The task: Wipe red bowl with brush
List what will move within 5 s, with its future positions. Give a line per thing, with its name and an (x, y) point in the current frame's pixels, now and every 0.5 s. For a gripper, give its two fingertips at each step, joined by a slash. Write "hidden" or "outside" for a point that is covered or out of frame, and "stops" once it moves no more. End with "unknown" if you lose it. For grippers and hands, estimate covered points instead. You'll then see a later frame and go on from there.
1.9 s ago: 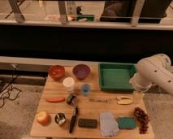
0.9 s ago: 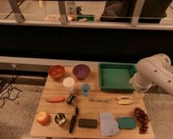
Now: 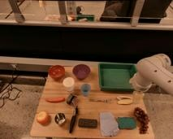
robot's right gripper: (135, 102)/(130, 82) (130, 103)/(125, 83) (123, 105)/(116, 85) (118, 106)/(111, 87) (116, 108)/(107, 89) (115, 109)/(106, 90) (115, 110)/(106, 90) (103, 111)/(94, 93) (96, 110)/(84, 94) (96, 110)/(82, 95) (97, 109)/(79, 99)

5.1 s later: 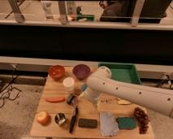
robot's right gripper: (97, 109)/(79, 99) (95, 110)/(77, 101) (95, 110)/(76, 102) (95, 110)/(76, 102) (86, 112)/(67, 108) (82, 111)/(63, 109) (86, 110)/(67, 107) (85, 113)/(66, 111) (85, 114)/(66, 111) (84, 117)/(65, 115) (85, 117)/(67, 114)

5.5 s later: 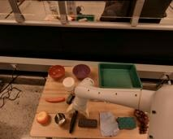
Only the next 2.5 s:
robot's right gripper: (85, 117)/(67, 114) (85, 116)/(66, 114) (84, 117)/(67, 114) (81, 116)/(67, 114) (79, 116)/(66, 114) (75, 116)/(69, 115)

